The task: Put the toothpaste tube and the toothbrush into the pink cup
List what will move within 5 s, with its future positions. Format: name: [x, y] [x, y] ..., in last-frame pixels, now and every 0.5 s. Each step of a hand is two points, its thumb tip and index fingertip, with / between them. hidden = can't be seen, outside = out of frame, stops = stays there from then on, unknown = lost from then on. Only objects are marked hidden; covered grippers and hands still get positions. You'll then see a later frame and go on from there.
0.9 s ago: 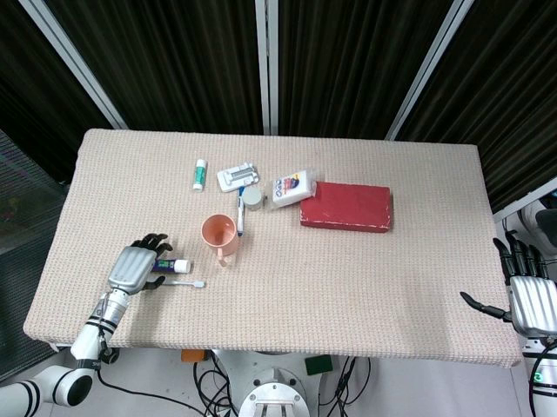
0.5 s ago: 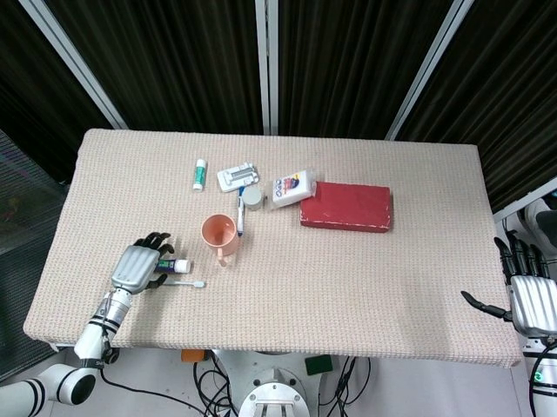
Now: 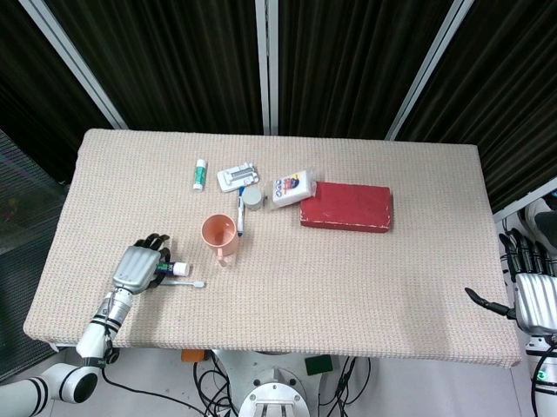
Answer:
purple toothpaste tube with white cap: [164, 268] [158, 255] [133, 217] [183, 212] [211, 211] [215, 215] [213, 223] [210, 228] stops
left robot hand: [163, 273]/[168, 258] [160, 259]/[159, 247] [135, 223]/[128, 209] [183, 218]/[177, 202] [211, 216]/[205, 201] [215, 221]/[209, 207] [213, 227]/[208, 210] [210, 232]/[206, 214] [210, 235]/[207, 213] [181, 227]/[174, 196] [167, 263]/[167, 233]
right robot hand: [466, 288]/[501, 235] [468, 289]/[503, 235] [471, 288]/[507, 233] [470, 285]/[506, 231] [470, 285]/[507, 232] [473, 282]/[510, 231] [473, 281]/[510, 231] [473, 281]/[509, 231] [474, 280]/[510, 230] [477, 279]/[515, 228] [480, 281]/[518, 229]

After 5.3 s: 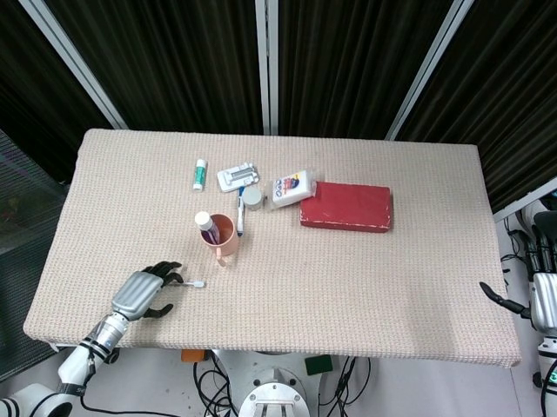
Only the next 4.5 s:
white toothbrush: [170, 282] [171, 277] [171, 276] [170, 277] [170, 279] [162, 271] [141, 236] [168, 201] [205, 205] [214, 216]
left robot hand: [171, 305]/[182, 281] [171, 295]/[179, 274] [167, 285]/[171, 270] [166, 280]/[168, 272] [166, 280]/[169, 273] [162, 273]/[164, 266] [143, 239]/[141, 230] [171, 208]/[167, 195] [207, 210]/[204, 197] [215, 219]/[213, 206]

